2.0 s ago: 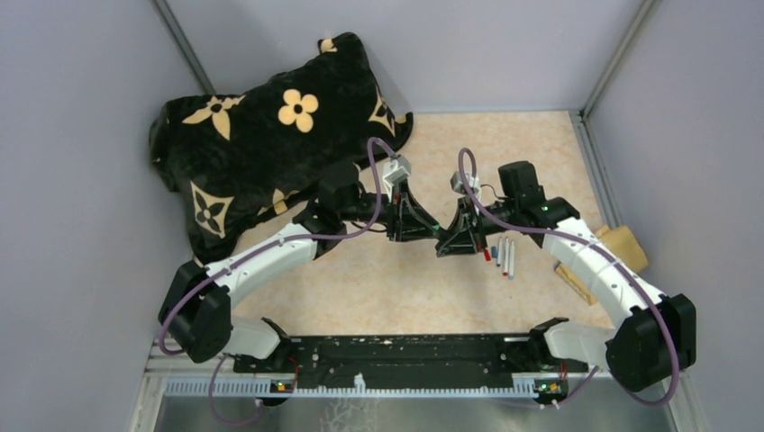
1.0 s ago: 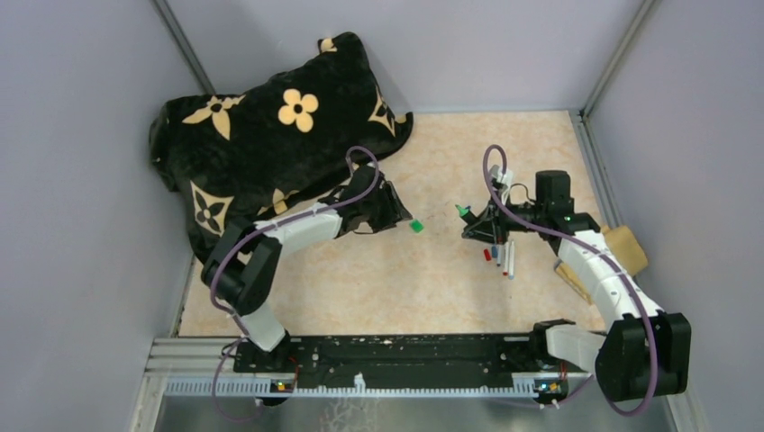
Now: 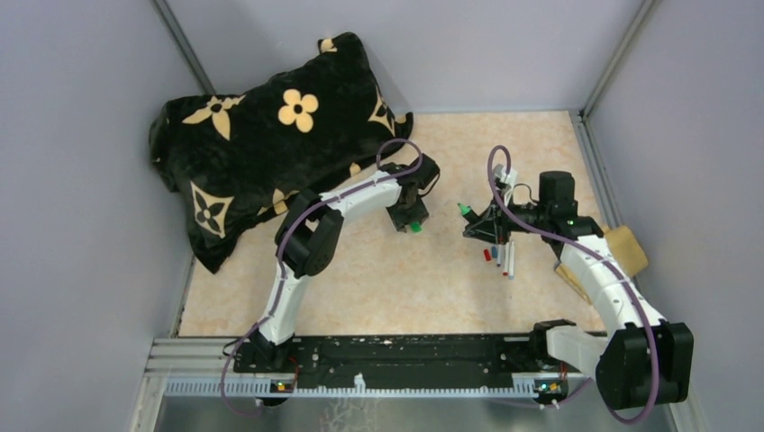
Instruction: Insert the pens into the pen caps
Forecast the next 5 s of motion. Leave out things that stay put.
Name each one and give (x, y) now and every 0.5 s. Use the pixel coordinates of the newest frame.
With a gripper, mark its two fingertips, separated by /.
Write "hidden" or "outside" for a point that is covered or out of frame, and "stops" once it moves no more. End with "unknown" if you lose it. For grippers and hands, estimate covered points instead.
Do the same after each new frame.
green highlighter cap: (415, 226) (400, 237) (385, 249) (376, 257) (376, 257) hidden hidden (437, 184) (437, 184) (440, 186) (444, 190)
black highlighter with green tip: (470, 216) (471, 216) (471, 217) (472, 216) (472, 216) (472, 221) (466, 216) (460, 209) (458, 207) stops
robot's left gripper: (405, 230)/(419, 223) (408, 229)/(416, 226) (384, 247)/(392, 247) (369, 255)/(382, 258) (373, 256)/(382, 258) (382, 253)/(390, 254) (418, 196)/(423, 198) (433, 177)/(439, 174) (433, 183)/(440, 179) stops
robot's right gripper: (464, 231)/(464, 230) (464, 231)/(465, 230) (464, 231)/(465, 229) (465, 231)/(465, 230) (465, 232)/(465, 230) (464, 234)/(465, 233) (467, 224)/(467, 222) (454, 225)/(455, 223) (450, 222)/(451, 220) stops

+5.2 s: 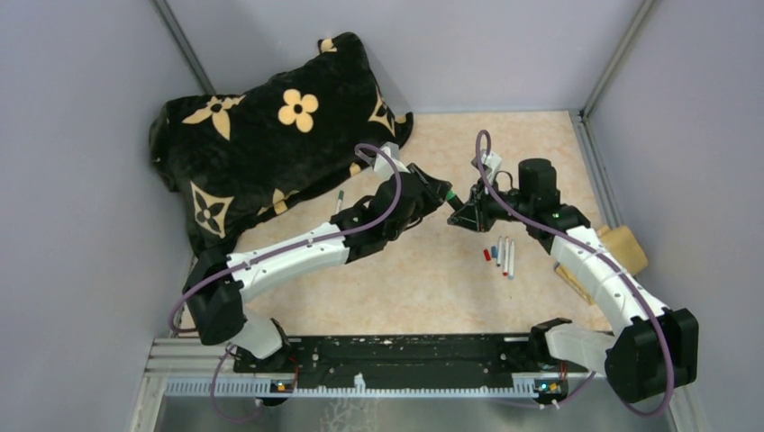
green highlighter cap: (446, 192) (449, 192) hidden (449, 189) (451, 197) (453, 211) (454, 215) (454, 214) (456, 214) (460, 212) (462, 209)
black highlighter with green tip: (456, 204) (458, 204) (461, 205) (458, 203) (460, 210) (463, 223) (463, 227) (463, 226) (464, 226) (467, 224) (469, 221)
robot's left gripper: (442, 188)/(449, 184) (446, 186)/(453, 182) (447, 195)/(460, 189) (435, 202)/(459, 192) (412, 199)/(442, 208) (417, 183)/(434, 204) (445, 203)/(451, 220) (457, 205)/(460, 217) (463, 208)/(464, 212) (469, 208)/(471, 211) (471, 202)/(473, 205)
robot's right gripper: (448, 220)/(449, 218) (447, 217)/(448, 216) (444, 219)/(445, 218) (446, 217)/(446, 216) (449, 225)/(449, 224) (453, 243)/(452, 241) (453, 244)/(453, 242) (452, 244)/(451, 242) (452, 244)/(451, 242) (454, 244)/(453, 242) (456, 234)/(455, 232)

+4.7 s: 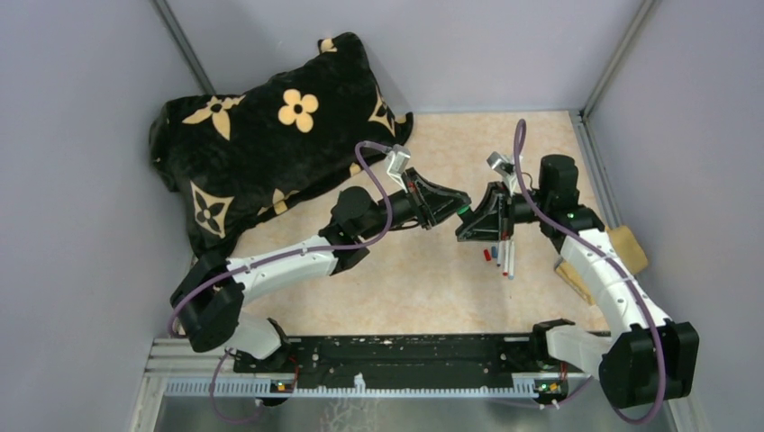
green highlighter cap: (462, 209) (463, 209) (464, 210) (468, 221) (469, 222) (471, 221) (472, 219) (474, 220) (473, 219) (468, 217) (467, 214)
robot's left gripper: (470, 201)/(472, 204) (474, 205)/(476, 208) (474, 204)/(476, 207) (476, 219)/(478, 222) (478, 220)/(480, 223) (479, 228)/(480, 232) (482, 223)/(484, 226) (482, 230)/(483, 235) (483, 232)/(484, 236) (477, 230)/(479, 236) (451, 246)/(455, 263)
robot's right gripper: (456, 234)/(455, 233) (457, 235)/(457, 233) (453, 237)/(453, 235) (459, 246)/(460, 245) (456, 248)/(456, 246) (457, 256)/(457, 255) (460, 247)/(461, 245) (457, 252)/(457, 250) (458, 252)/(458, 250) (458, 249)/(458, 247) (458, 238)/(458, 235)

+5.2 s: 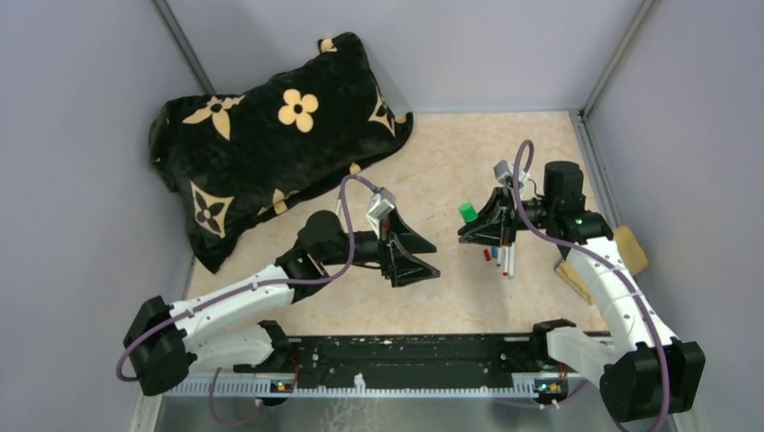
green highlighter cap: (468, 212) (467, 214) (466, 214) (464, 216) (433, 215) (383, 211) hidden hidden hidden (346, 199) (346, 199)
black highlighter with green tip: (474, 226) (474, 227) (473, 227) (471, 229) (439, 230) (375, 224) (353, 213) stops
robot's left gripper: (436, 248)/(440, 271) (452, 224)/(459, 245) (469, 214)/(473, 227) (475, 217)/(475, 218) (440, 216)/(441, 217) (364, 221)/(367, 221) (347, 204)/(355, 205) (340, 196)/(352, 197) (342, 189)/(366, 199) (345, 196)/(368, 209) (329, 201)/(355, 216)
robot's right gripper: (459, 237)/(458, 234) (458, 238)/(457, 235) (457, 236)/(457, 234) (457, 237)/(457, 234) (458, 246)/(461, 220) (464, 247)/(474, 222) (466, 247)/(476, 221) (469, 245)/(480, 220) (477, 243)/(490, 219) (488, 247)/(503, 228) (499, 250)/(507, 245)

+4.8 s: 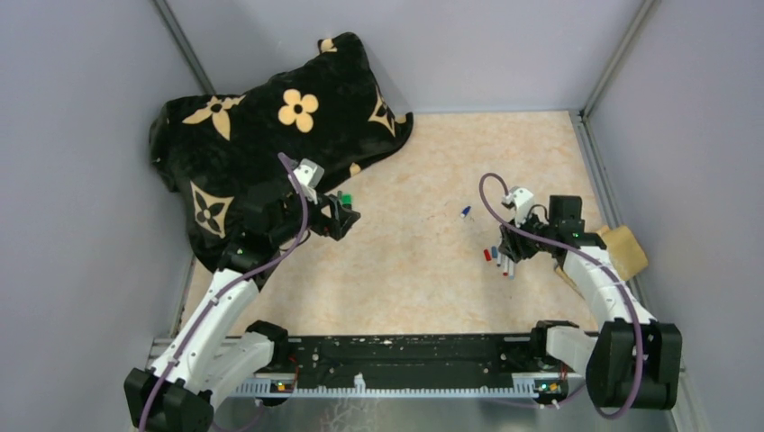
white pen with dark blue end: (500, 251) (500, 251) (500, 251) (500, 251) (500, 251) (500, 249) (492, 243) (476, 239) (467, 241) stops
robot's left gripper: (332, 199)/(358, 213) (327, 201)/(354, 216) (327, 201)/(354, 216) (327, 202)/(354, 217) (327, 202)/(354, 217) (327, 202)/(354, 217) (331, 203)/(358, 219) (383, 233)/(393, 246) (436, 237)/(444, 247) (457, 232)/(462, 237) (460, 232)/(460, 232)
robot's right gripper: (499, 249)/(510, 241) (499, 245)/(503, 243) (499, 246)/(502, 245) (497, 250)/(499, 248) (496, 250)/(500, 248) (495, 248)/(496, 247) (489, 247)/(489, 247) (472, 234)/(472, 234) (461, 240)/(461, 240) stops

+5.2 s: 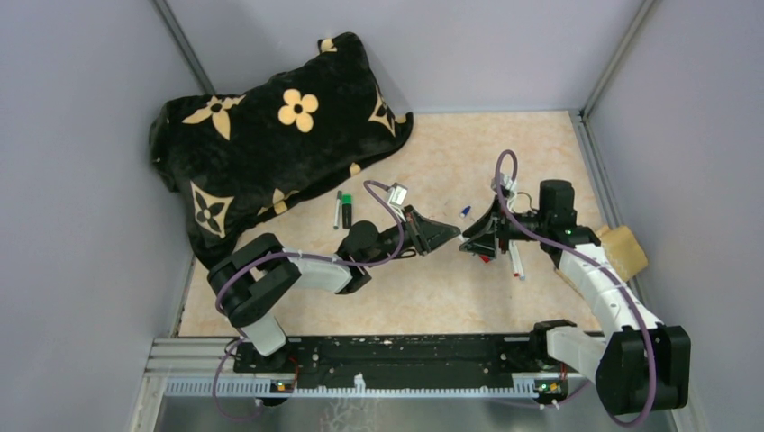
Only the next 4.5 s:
white pen with dark blue end: (463, 241) (466, 238) (465, 237) (468, 235) (497, 217) (517, 208) stops
robot's left gripper: (459, 230)/(459, 230) (458, 223)/(458, 223) (459, 225)/(459, 225) (457, 225)/(460, 227) (443, 202)/(462, 210) (456, 213)/(468, 219) (462, 209)/(471, 214) (467, 213)/(467, 213) (411, 257)/(411, 257) (394, 260)/(400, 267)
robot's right gripper: (459, 246)/(461, 236) (454, 251)/(456, 244) (453, 249)/(455, 242) (455, 246)/(455, 246) (492, 223)/(492, 222) (510, 217)/(511, 217) stops

